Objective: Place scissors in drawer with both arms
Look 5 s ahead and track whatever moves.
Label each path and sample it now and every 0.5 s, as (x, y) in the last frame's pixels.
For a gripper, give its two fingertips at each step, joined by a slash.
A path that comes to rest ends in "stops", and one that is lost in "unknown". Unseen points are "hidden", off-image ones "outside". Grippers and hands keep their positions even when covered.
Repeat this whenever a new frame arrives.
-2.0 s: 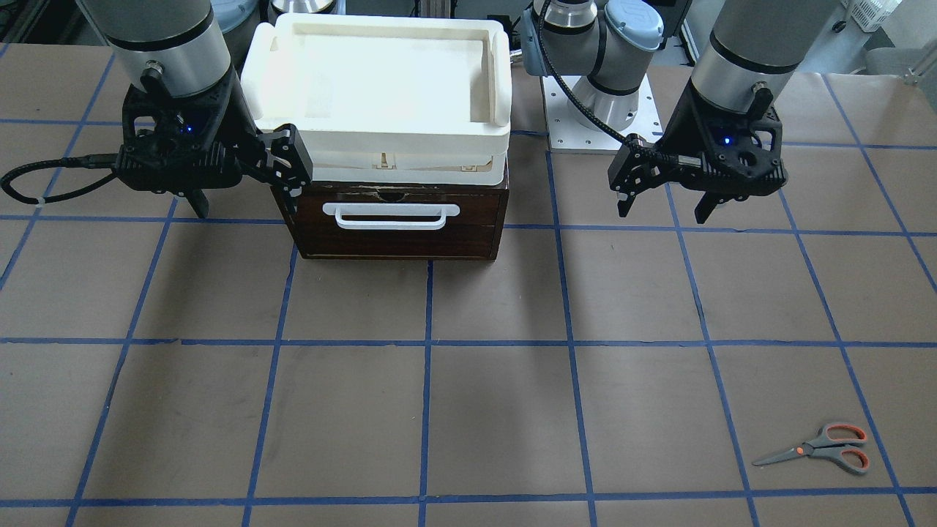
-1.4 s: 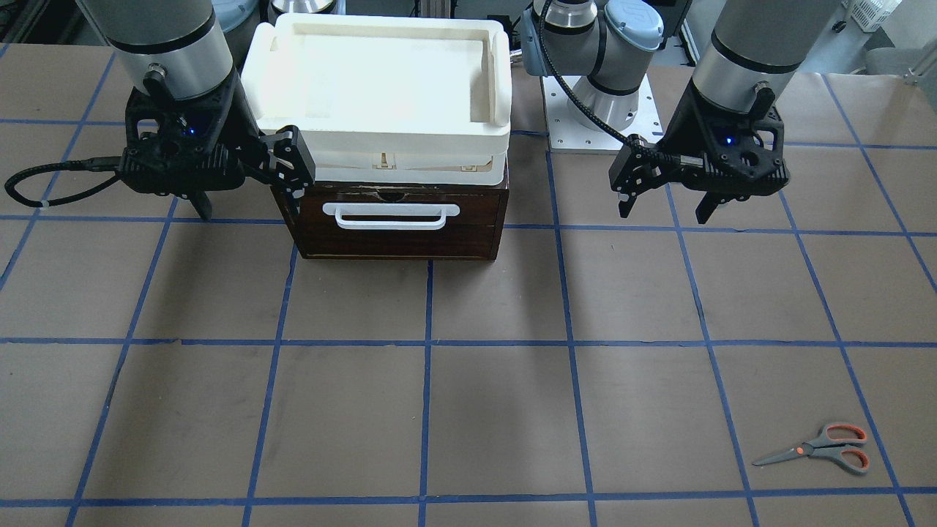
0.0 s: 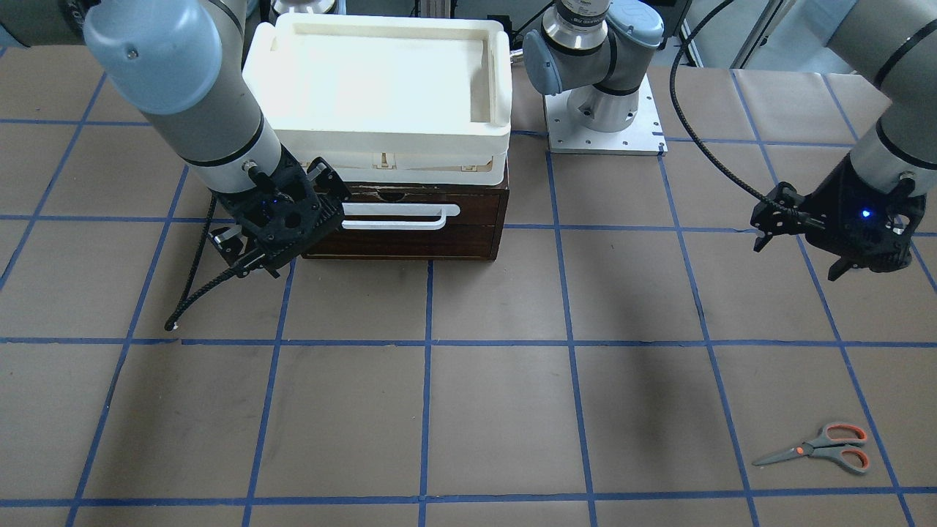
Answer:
scissors with orange-grey handles: (821, 449) (821, 449) (821, 449) (821, 449) (821, 449) (821, 449) (821, 449) (821, 449) (825, 433) (829, 411) (826, 390)
robot's left gripper: (823, 275)/(755, 250) (837, 341)/(780, 300) (842, 396)/(796, 347) (848, 437)/(809, 385) (834, 461)/(801, 407) (828, 469)/(799, 418) (819, 468)/(793, 419) (816, 464)/(795, 423) (813, 452)/(804, 435) (816, 430)/(807, 411) (821, 392)/(812, 373)
robot's right gripper: (336, 229)/(277, 271) (342, 230)/(287, 273) (348, 233)/(302, 284) (365, 227)/(337, 285) (370, 234)/(360, 293) (383, 231)/(378, 289) (396, 221)/(393, 278) stops

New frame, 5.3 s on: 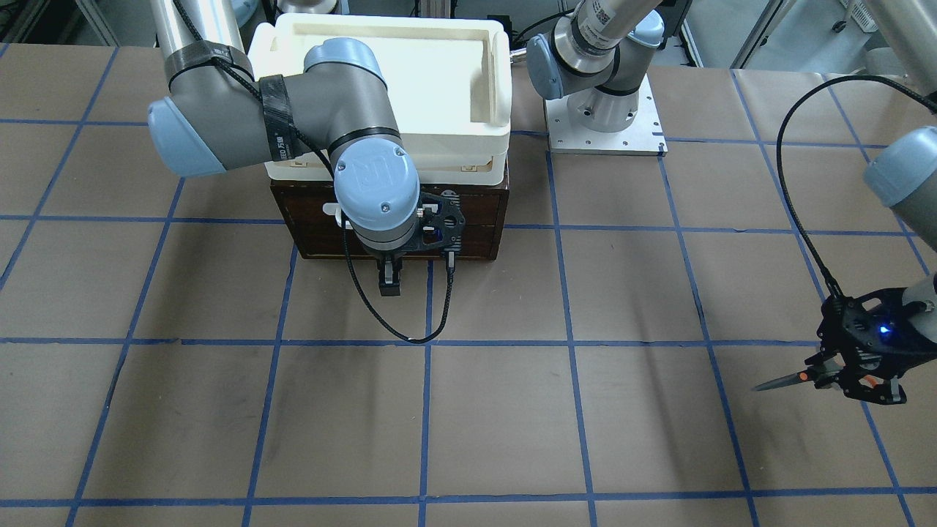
wooden drawer with white handle: (395, 179) (395, 180) (395, 181) (395, 185) (394, 192) (393, 200) (392, 212) (391, 227) (390, 241) (389, 253) (389, 257)
robot's right gripper: (392, 221)/(392, 276) (392, 222)/(392, 276) (393, 229)/(395, 284) (394, 240)/(399, 295) (396, 255)/(401, 309) (395, 267)/(400, 321) (394, 284)/(399, 339) (396, 308)/(400, 364) (394, 328)/(397, 387) (391, 339)/(394, 398) (391, 345)/(394, 404)

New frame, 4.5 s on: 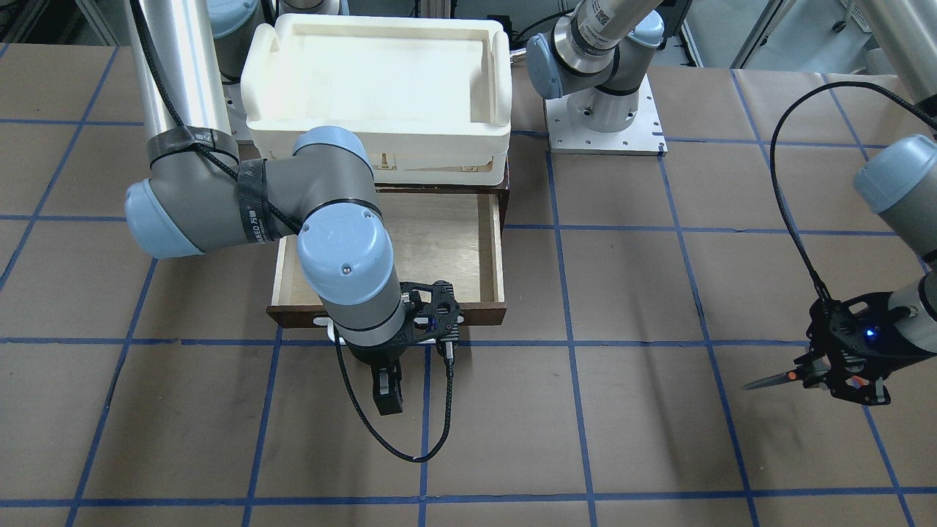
scissors with orange-grey handles: (813, 375) (813, 375) (796, 370) (746, 356) (695, 341) (626, 315) (560, 295) (498, 278) (455, 262) (439, 260) (436, 266)
robot's left gripper: (804, 385)/(797, 365) (804, 385)/(796, 366) (803, 385)/(796, 366) (790, 385)/(783, 365) (704, 359)/(699, 338) (617, 321)/(616, 301) (537, 299)/(538, 280) (482, 283)/(485, 265) (443, 267)/(448, 249) (425, 254)/(430, 237) (425, 254)/(429, 237)
robot's right gripper: (391, 339)/(394, 398) (391, 344)/(394, 404) (391, 342)/(393, 402) (376, 302)/(369, 365) (329, 250)/(303, 314) (315, 201)/(264, 256) (312, 190)/(239, 226) (304, 199)/(224, 219) (284, 198)/(202, 213) stops

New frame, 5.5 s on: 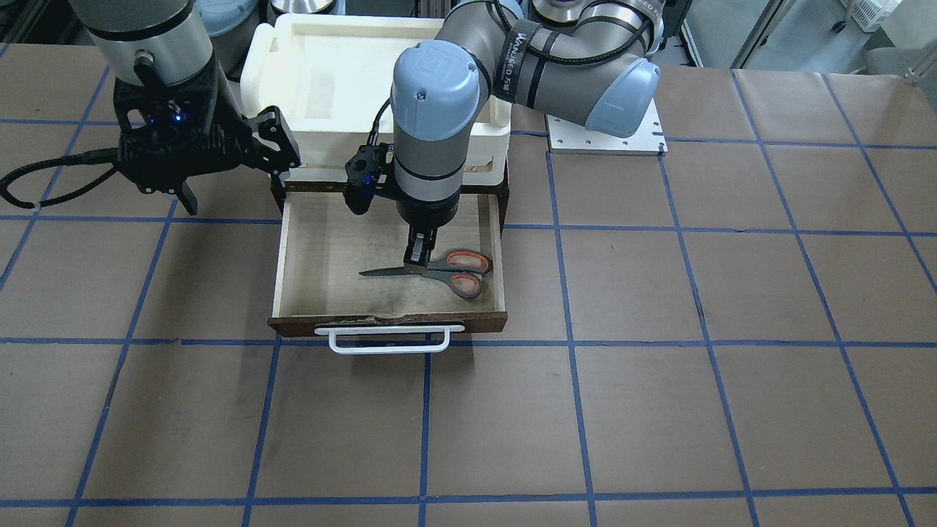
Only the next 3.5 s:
robot's left gripper: (420, 263)/(426, 238) (443, 271)/(431, 227) (547, 262)/(482, 232) (666, 230)/(593, 230) (690, 223)/(620, 229) (677, 216)/(610, 219) stops

